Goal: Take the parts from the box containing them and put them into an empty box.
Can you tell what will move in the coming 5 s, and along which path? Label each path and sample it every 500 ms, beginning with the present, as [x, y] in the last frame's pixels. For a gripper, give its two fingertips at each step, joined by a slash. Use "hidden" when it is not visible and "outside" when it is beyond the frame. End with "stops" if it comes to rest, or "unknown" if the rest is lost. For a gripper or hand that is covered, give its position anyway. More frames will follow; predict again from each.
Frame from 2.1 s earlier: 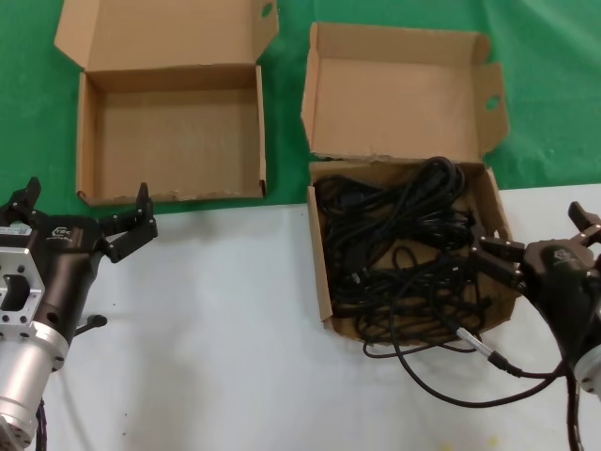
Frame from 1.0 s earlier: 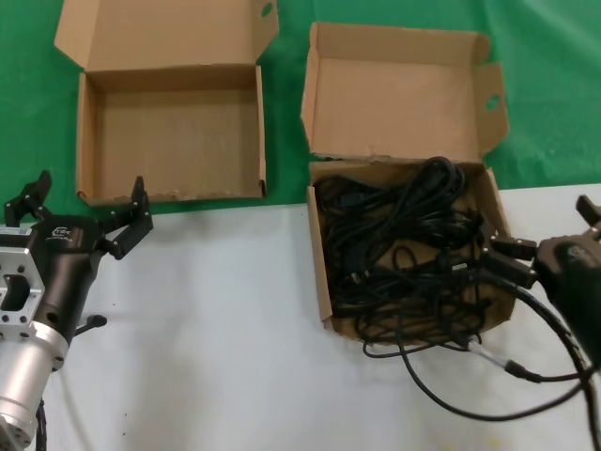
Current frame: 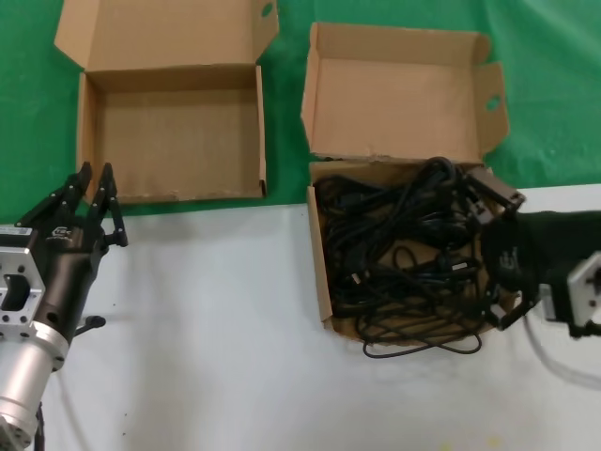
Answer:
bundled black power cord: [393, 217] [393, 217] [393, 217] [393, 216] [378, 198] [319, 128] [273, 101] [234, 103] [203, 104] stops
robot's right gripper: [449, 304]/[424, 204] [436, 260]/[393, 181] [419, 250]/[383, 189] [399, 238]/[380, 208] [392, 221]/[384, 210] [354, 145]/[346, 132] [238, 103]/[230, 90] [188, 88]/[180, 75] [225, 65]/[214, 17] [263, 67]/outside [277, 97]/outside

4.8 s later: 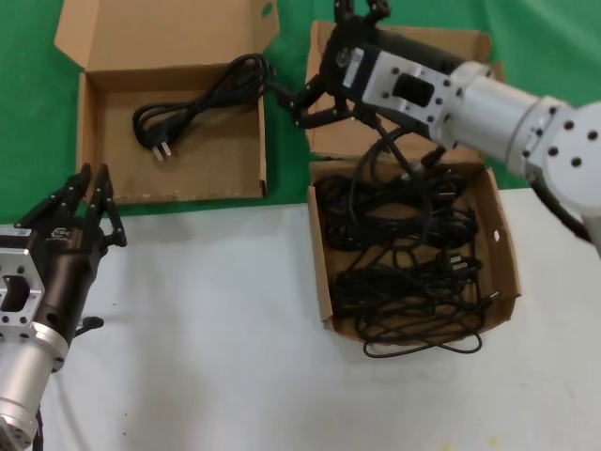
robot's left gripper: [90, 166]/[102, 167] [74, 170]/[111, 171] [53, 176]/[123, 179] [34, 184]/[132, 187] [27, 189]/[133, 191] stops
robot's right gripper: [270, 86]/outside [293, 111]/[353, 15] [331, 132]/[410, 59] [382, 161]/[472, 112] [441, 198]/[536, 174] [461, 212]/[558, 196] stops

